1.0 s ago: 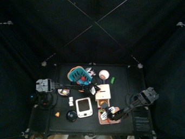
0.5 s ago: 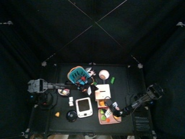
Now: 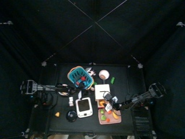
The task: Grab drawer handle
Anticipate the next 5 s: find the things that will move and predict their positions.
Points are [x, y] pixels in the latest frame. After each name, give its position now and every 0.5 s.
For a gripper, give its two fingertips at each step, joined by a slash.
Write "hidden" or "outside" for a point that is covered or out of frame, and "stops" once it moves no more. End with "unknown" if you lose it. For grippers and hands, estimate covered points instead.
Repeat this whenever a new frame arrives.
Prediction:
small beige toy: [92, 89] [92, 89] [91, 89] [91, 89] [90, 90] [89, 90] [88, 90] [88, 90] hidden hidden hidden
robot's left gripper: [90, 94]/[90, 97] [81, 97]/[80, 100] [80, 97]/[79, 100] [80, 96]/[79, 100] [80, 97]/[79, 100] [80, 97]/[79, 100] [80, 97]/[79, 100] [88, 96]/[87, 99] [93, 96]/[93, 99] [94, 93]/[95, 96] [95, 92]/[96, 95]
robot's right gripper: [102, 105]/[106, 100] [101, 104]/[105, 100] [100, 105]/[104, 100] [99, 104]/[104, 99] [100, 103]/[104, 99] [101, 101]/[106, 97] [101, 101]/[106, 97] [105, 107]/[109, 102] [107, 110]/[111, 105] [107, 108]/[111, 103] [105, 108]/[110, 104]

